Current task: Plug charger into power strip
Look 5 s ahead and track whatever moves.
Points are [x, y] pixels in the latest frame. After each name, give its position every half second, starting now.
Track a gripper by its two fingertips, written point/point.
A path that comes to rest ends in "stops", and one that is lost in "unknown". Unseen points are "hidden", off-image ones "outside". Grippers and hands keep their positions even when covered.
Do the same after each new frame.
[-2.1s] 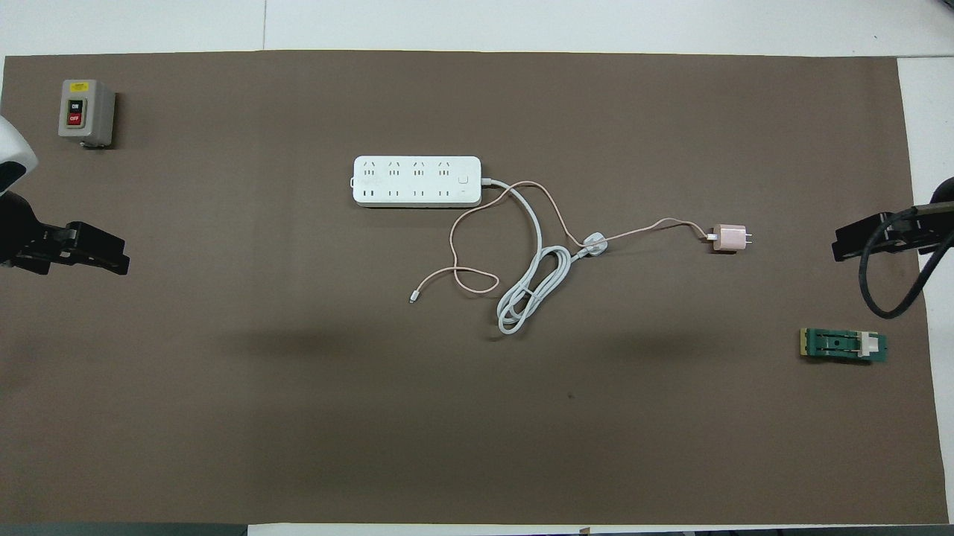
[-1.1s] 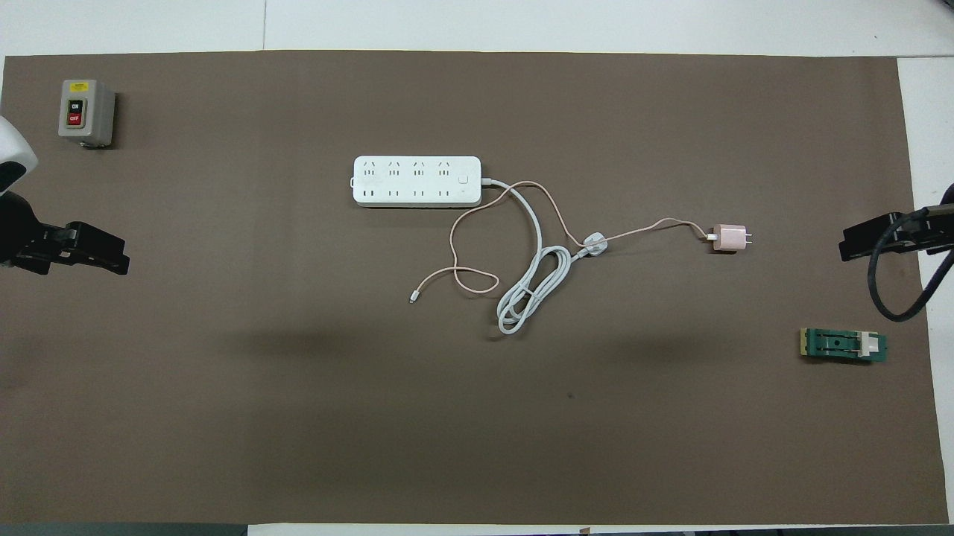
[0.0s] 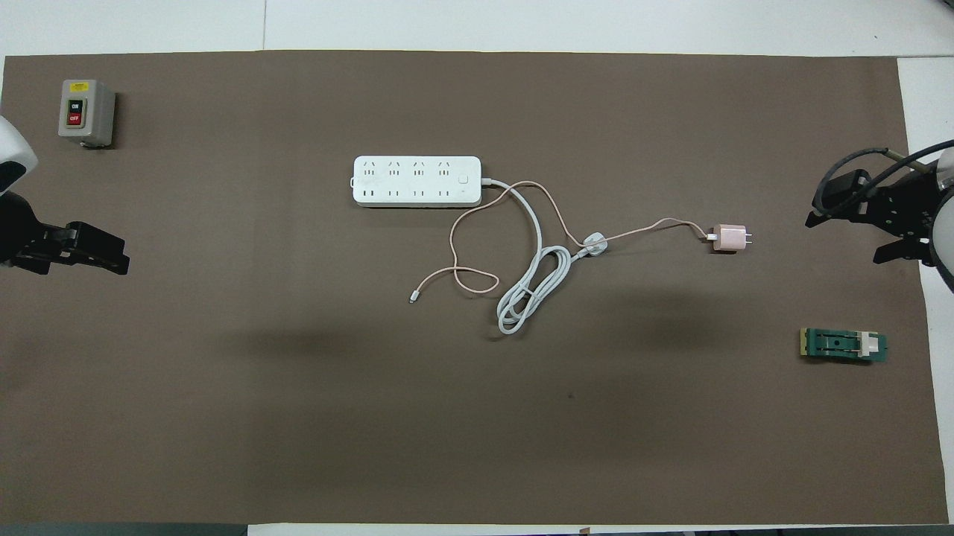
pink charger: [729, 238] [729, 238] [729, 238] [729, 238] [729, 238] [729, 238] [728, 241] [713, 236] [687, 212] [605, 191] [526, 190]
robot's left gripper: [119, 265]/[45, 266] [119, 265]/[45, 266] [119, 265]/[45, 266] [119, 260]/[44, 261] [170, 249]/[96, 242] [223, 258]/[168, 260] [267, 242]/[236, 254] [276, 222]/[262, 242] [283, 218]/[280, 241] [282, 206]/[296, 231] [329, 202]/[345, 222]
robot's right gripper: [876, 252]/[813, 218] [801, 231]/[774, 175] [765, 245]/[747, 193] [755, 254]/[739, 203] [750, 259]/[735, 210] [743, 262]/[729, 214] [733, 251]/[726, 226] [722, 248]/[712, 224] [699, 224]/[687, 198] [611, 207]/[600, 178] [509, 208]/[502, 176]

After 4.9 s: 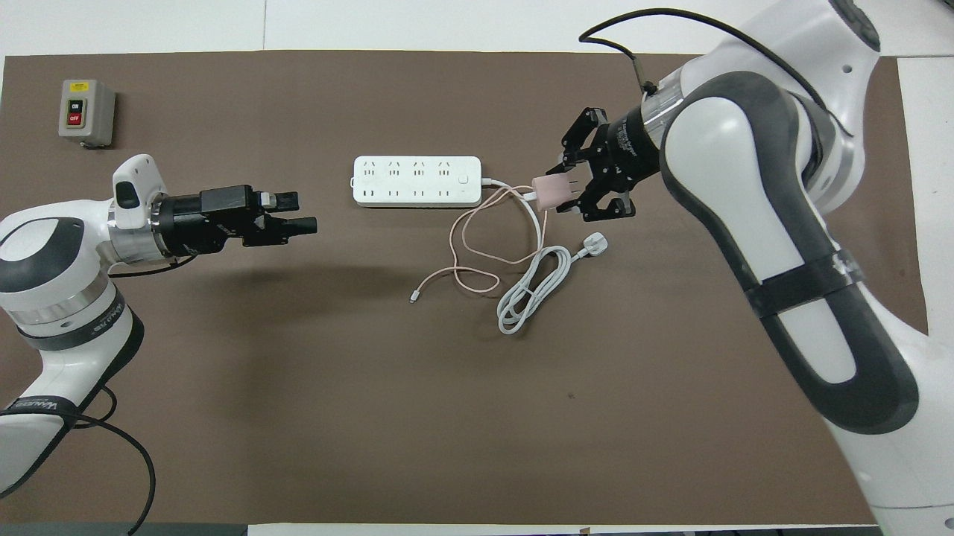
pink charger: [553, 189] [447, 193] [427, 196] [419, 197] [419, 197] [419, 197] [404, 190] [372, 189] [241, 196] [264, 185] [315, 164]
robot's left gripper: [314, 203]/[330, 223] [364, 207]/[377, 227] [393, 206]/[401, 225] [401, 195]/[405, 207] [417, 197]/[419, 206] [423, 198]/[423, 203] [421, 196]/[422, 202] [326, 195]/[328, 202] [231, 203]/[227, 205] [293, 185]/[284, 180] [320, 176]/[311, 165]
robot's right gripper: [536, 205]/[528, 174] [456, 211]/[452, 179] [429, 215]/[427, 182] [429, 215]/[427, 182] [429, 215]/[427, 182] [429, 215]/[427, 182] [429, 216]/[427, 182] [444, 221]/[443, 157] [565, 195]/[551, 128] [684, 200]/[641, 145] [775, 183]/[712, 148]

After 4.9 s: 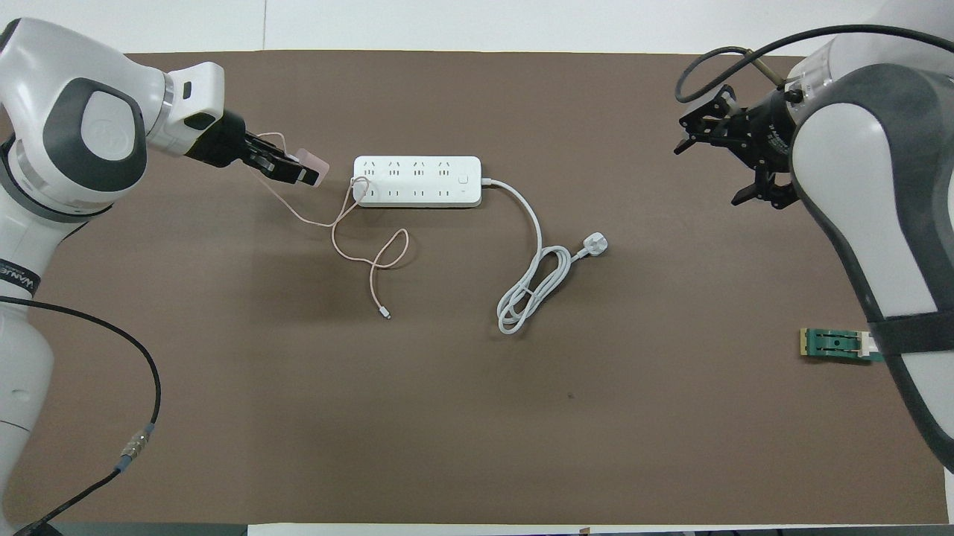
pink charger: [312, 167] [327, 156] [339, 144] [365, 155] [368, 177] [348, 195] [336, 198] [348, 190] [360, 191] stops
robot's left gripper: [317, 176]/[308, 167] [329, 164]/[320, 151] [345, 149]/[337, 133] [376, 171]/[370, 155] [372, 190]/[367, 174] [352, 205]/[348, 189] [325, 212]/[321, 196] [342, 202]/[337, 185] [357, 201]/[353, 184] [352, 192]/[349, 175] [359, 192]/[356, 174]
robot's right gripper: [756, 189]/[699, 148] [825, 175]/[754, 157] [913, 178]/[828, 186] [911, 229]/[829, 236] [914, 236]/[833, 242] [908, 246]/[828, 252] stops

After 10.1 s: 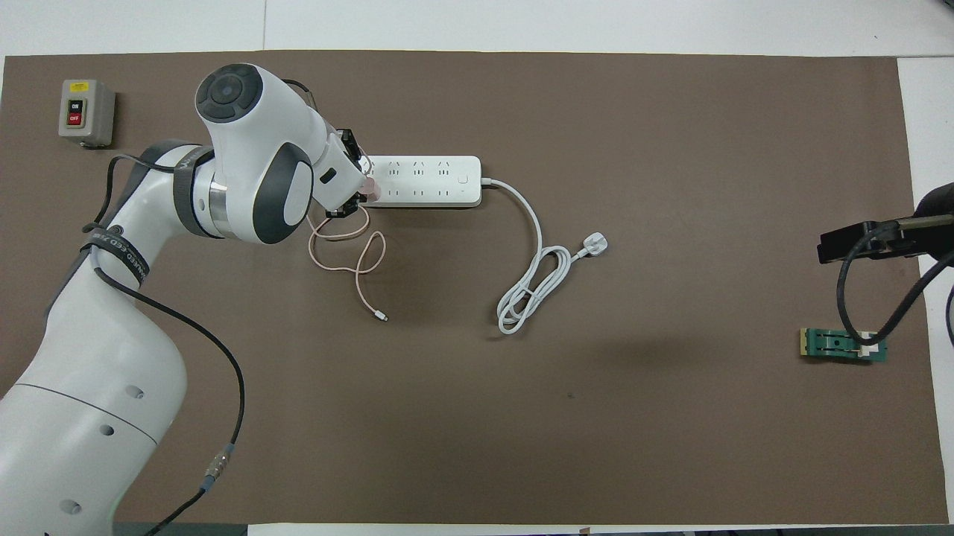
robot's left gripper: [360, 197]/[361, 180] [361, 197]/[362, 180] [363, 200]/[364, 175] [356, 192]/[355, 139] [292, 192]/[289, 135] [212, 227]/[188, 169] [128, 217]/[64, 187] [119, 218]/[51, 196] [113, 219]/[36, 220] [75, 228]/outside [106, 238]/[27, 249]

